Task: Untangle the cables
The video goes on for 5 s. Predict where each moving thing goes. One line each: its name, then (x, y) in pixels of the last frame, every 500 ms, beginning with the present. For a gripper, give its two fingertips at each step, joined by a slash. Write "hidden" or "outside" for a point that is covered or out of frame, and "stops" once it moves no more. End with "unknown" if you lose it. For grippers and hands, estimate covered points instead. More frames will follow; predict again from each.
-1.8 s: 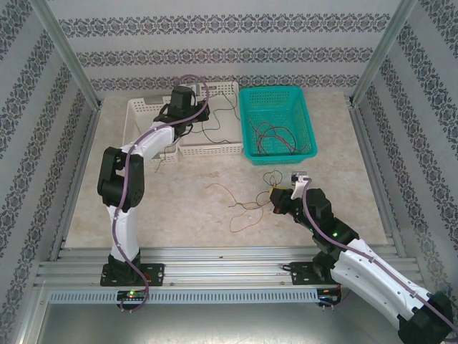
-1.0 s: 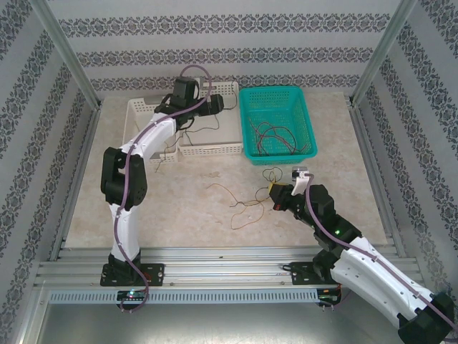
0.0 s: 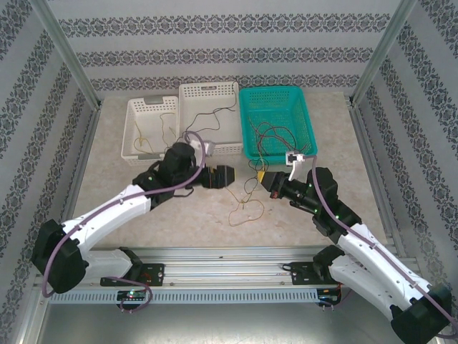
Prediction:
black cable: (253, 178) (249, 177) (247, 178) (244, 190) (232, 189) (223, 174) (196, 134) (199, 126) (211, 127) (223, 128) (223, 128)
yellow cable: (247, 195) (245, 199) (244, 201) (241, 209) (237, 211) (235, 213) (225, 210) stops
robot's left gripper: (217, 171)/(235, 173) (238, 182)/(249, 186) (246, 183)/(246, 183) (238, 177)/(238, 177) (230, 169)/(230, 169) (218, 156)/(218, 156) (189, 83)/(189, 83) (190, 32)/(190, 32) (216, 65)/(216, 65) (201, 93)/(222, 94) (173, 147)/(193, 142)
robot's right gripper: (259, 174)/(259, 174) (254, 175)/(254, 175) (252, 177)/(252, 177) (253, 182)/(257, 181) (249, 197)/(258, 196) (241, 203)/(250, 202) (237, 202)/(246, 200) (235, 197)/(244, 195) (243, 196)/(252, 192) (245, 199)/(255, 195) (244, 200)/(254, 195)

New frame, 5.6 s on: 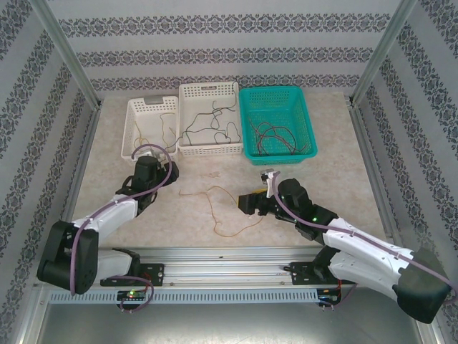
black cable: (200, 125) (200, 125) (200, 125) (200, 125) (201, 125) (203, 122) (209, 120) stops
robot's left gripper: (153, 174)/(172, 167) (154, 173)/(172, 167) (156, 166)/(168, 163) (160, 165)/(165, 164) (163, 164)/(163, 164) (175, 137)/(175, 137) (213, 120)/(216, 119) (202, 131)/(222, 130) (196, 187)/(217, 188) (194, 199)/(214, 200) (204, 199)/(208, 199)
robot's right gripper: (237, 198)/(252, 194) (236, 196)/(249, 192) (233, 196)/(247, 192) (232, 197)/(245, 192) (233, 196)/(246, 192) (235, 196)/(248, 191) (243, 198)/(256, 193) (249, 204)/(263, 200) (251, 204)/(266, 200) stops

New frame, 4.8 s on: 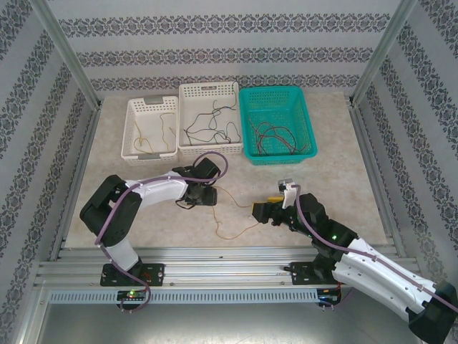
yellow cable: (223, 209) (223, 211) (225, 183) (172, 153) (149, 122) (147, 106) (145, 121) (148, 131) (151, 134) stops
robot's left gripper: (199, 200)/(211, 200) (205, 200)/(205, 200) (200, 137)/(200, 137) (131, 44)/(131, 43) (100, 5)/(101, 5) outside (122, 43)/(123, 43) (148, 84)/(149, 84) (162, 123)/(163, 123) (153, 127)/(174, 118) (144, 104)/(167, 94)
robot's right gripper: (252, 204)/(267, 200) (252, 204)/(267, 200) (252, 204)/(267, 200) (250, 200)/(265, 197) (244, 195)/(259, 191) (234, 192)/(250, 186) (231, 192)/(247, 187) (232, 192)/(251, 186) (233, 193)/(252, 187) (233, 193)/(252, 187) (241, 188)/(261, 183)

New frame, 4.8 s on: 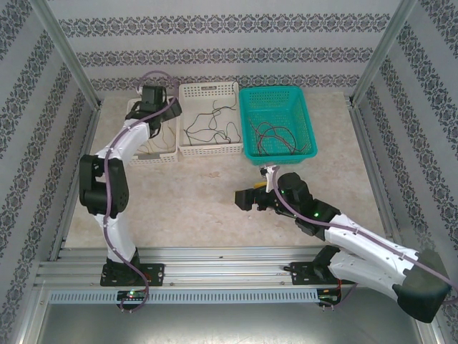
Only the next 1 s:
robot's left gripper: (149, 115)/(172, 106) (132, 104)/(157, 93) (128, 150)/(154, 143)
robot's right gripper: (235, 193)/(253, 187) (268, 167)/(292, 170) (319, 156)/(344, 166)

